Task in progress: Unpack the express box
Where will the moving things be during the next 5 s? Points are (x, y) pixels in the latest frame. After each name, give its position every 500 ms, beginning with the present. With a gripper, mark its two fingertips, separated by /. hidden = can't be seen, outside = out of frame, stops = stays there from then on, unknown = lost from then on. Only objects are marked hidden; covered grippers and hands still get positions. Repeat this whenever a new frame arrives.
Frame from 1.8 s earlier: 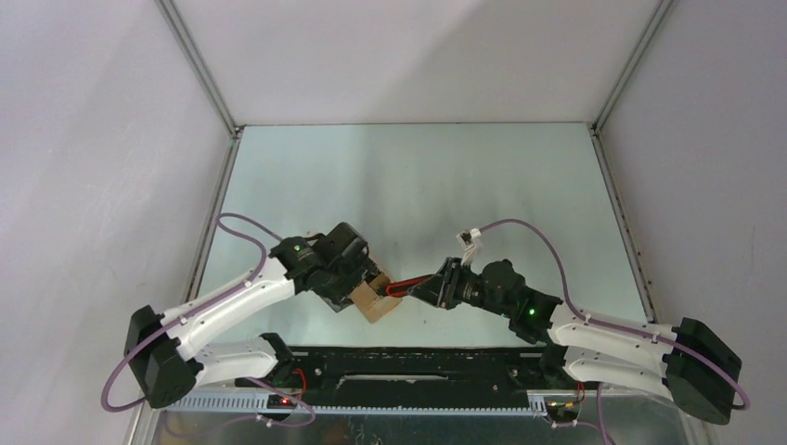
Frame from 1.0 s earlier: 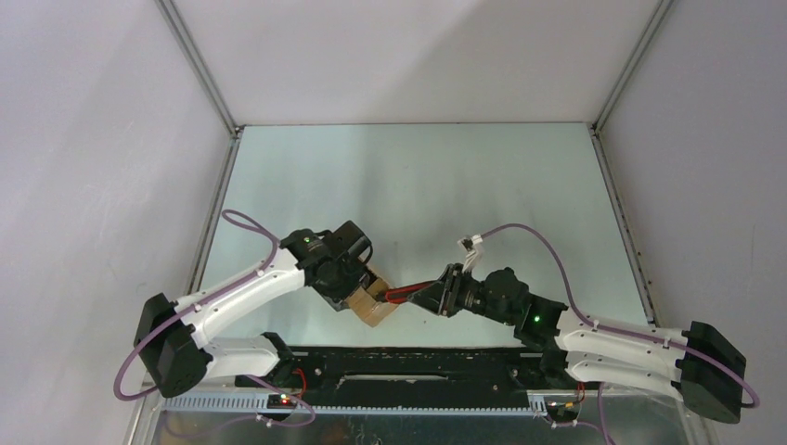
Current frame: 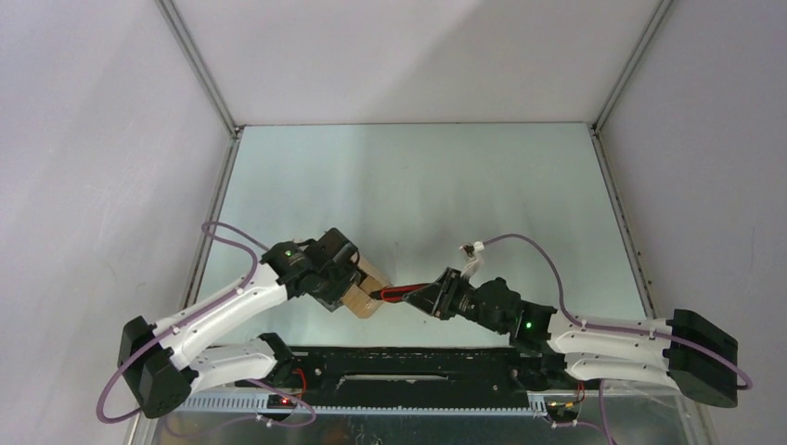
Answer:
brown cardboard box: (354, 282) (357, 273) (355, 275) (349, 279) (350, 276) (347, 275) (344, 272) (348, 265) (351, 261) (348, 259) (345, 259)
red and black utility knife: (414, 293) (419, 288) (418, 291) (409, 294) (411, 295) (406, 299) (396, 303) (398, 304) (401, 307) (397, 311) (392, 312)
robot's left gripper: (344, 298)/(355, 281) (350, 293)/(360, 276) (349, 294)/(359, 277) (339, 299)/(351, 284) (342, 297)/(355, 281) (340, 294)/(353, 279) (331, 294)/(342, 279) (338, 284)/(348, 267) (339, 281)/(351, 267) (333, 280)/(347, 267) (330, 278)/(344, 265)
robot's right gripper: (404, 297)/(407, 297) (412, 293)/(415, 294) (411, 295)/(414, 295) (396, 300)/(399, 300) (404, 301)/(407, 300) (402, 304)/(404, 303) (386, 316)/(389, 315) (395, 327)/(397, 326) (396, 335)/(398, 334) (390, 338)/(393, 338) (385, 340)/(387, 341)

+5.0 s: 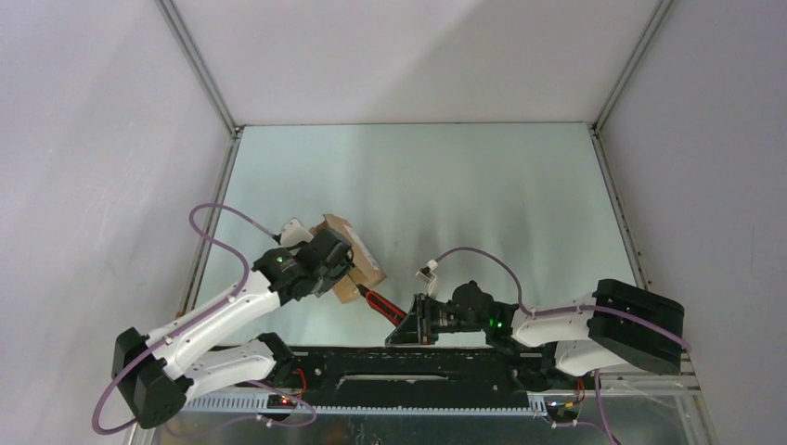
brown cardboard box: (344, 259) (348, 254) (356, 250) stops
red and black utility knife: (391, 312) (404, 306) (414, 305) (415, 304) (416, 303) (418, 305) (421, 307) (422, 304) (423, 314) (427, 324) (428, 327)
robot's left gripper: (330, 278)/(345, 265) (329, 274)/(344, 261) (330, 267)/(360, 242) (341, 262)/(373, 249) (377, 276)/(400, 281) (394, 285)/(407, 291) (402, 293)/(405, 295) (407, 291)/(407, 291) (412, 302)/(412, 302) stops
robot's right gripper: (385, 341)/(387, 341) (397, 334)/(399, 335) (410, 334)/(412, 334) (409, 332)/(411, 331) (414, 339)/(415, 337) (419, 344)/(419, 342) (421, 342)/(421, 341) (420, 312)/(424, 307) (405, 312)/(409, 309) stops

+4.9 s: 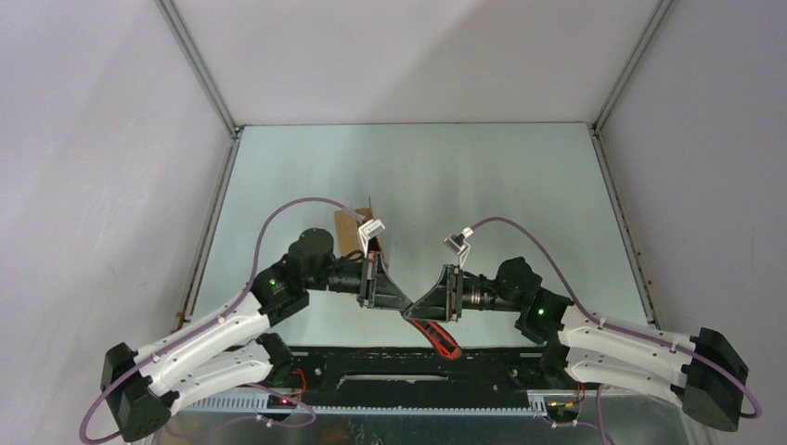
red and black utility knife: (428, 327) (430, 325) (431, 323) (430, 323) (417, 327) (413, 329) (409, 329) (406, 326) (403, 319) stops
robot's left gripper: (413, 304)/(413, 304) (414, 303)/(414, 303) (415, 300)/(415, 300) (355, 267)/(384, 257) (321, 266)/(356, 252) (332, 251)/(367, 239) (334, 251)/(362, 242) (342, 252)/(360, 246) (344, 263)/(362, 256) stops
robot's right gripper: (403, 314)/(404, 313) (407, 323)/(407, 320) (404, 322)/(404, 322) (408, 320)/(409, 320) (394, 327)/(396, 327) (392, 327)/(395, 327) (388, 327)/(391, 327) (387, 323)/(390, 324) (382, 314)/(385, 315) (382, 308)/(385, 308) (379, 315)/(382, 315)

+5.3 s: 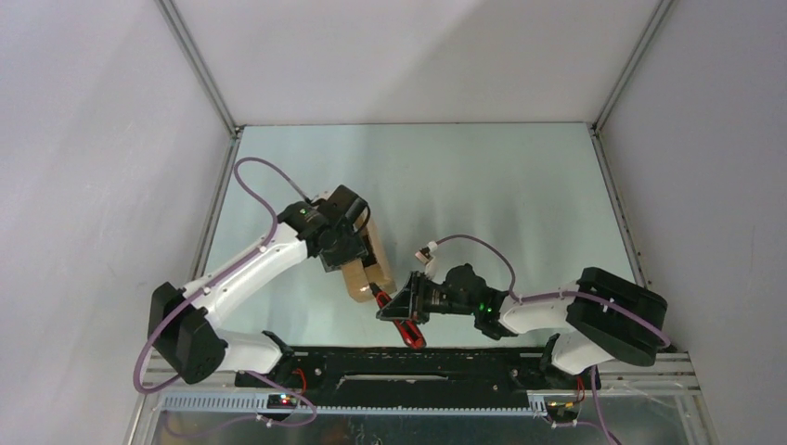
red and black utility knife: (398, 316) (396, 321) (395, 328) (396, 333) (394, 334) (391, 335) (389, 336) (387, 337) (391, 338) (399, 340) (407, 341)
robot's right gripper: (377, 314)/(379, 315) (375, 321)/(377, 321) (373, 328)/(375, 329) (373, 336)/(375, 336) (371, 336)/(373, 337) (369, 336)/(371, 336) (365, 338)/(367, 338) (365, 336)/(367, 337) (368, 339)/(370, 340) (376, 341)/(378, 341) (391, 346)/(392, 344)

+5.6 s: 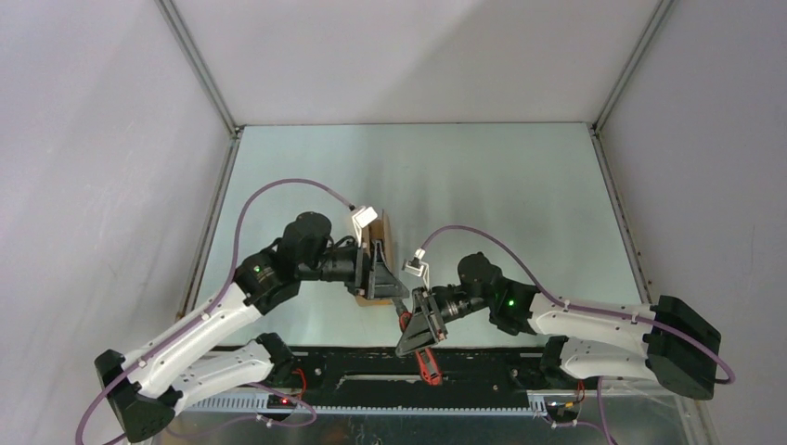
red and black utility knife: (418, 343) (420, 343) (422, 341) (419, 312) (416, 279) (414, 273) (412, 268) (413, 267) (427, 268) (444, 282) (445, 284)
robot's left gripper: (395, 286)/(409, 292) (405, 294)/(411, 298) (410, 301)/(412, 302) (406, 279)/(406, 279) (387, 251)/(387, 251) (375, 242)/(375, 242) (377, 245)/(377, 245) (377, 245)/(377, 245) (342, 267)/(364, 245) (333, 258)/(366, 249) (342, 258)/(373, 252)
robot's right gripper: (395, 351)/(396, 349) (398, 350)/(398, 349) (398, 348)/(398, 346) (403, 307)/(408, 303) (413, 274)/(417, 279) (412, 273)/(415, 278) (405, 272)/(407, 277) (411, 261)/(412, 263) (429, 266)/(431, 267) (445, 280)/(447, 280) (449, 281)/(451, 282)

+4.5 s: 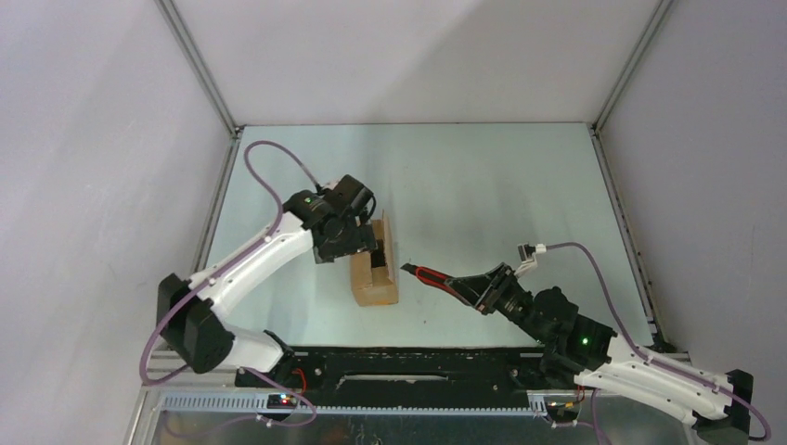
brown cardboard box: (373, 261) (378, 255) (383, 249) stops
robot's left gripper: (334, 258)/(368, 249) (343, 258)/(374, 252) (362, 265)/(379, 255) (366, 262)/(377, 245) (368, 262)/(377, 244) (370, 259)/(378, 241) (370, 261)/(378, 243) stops

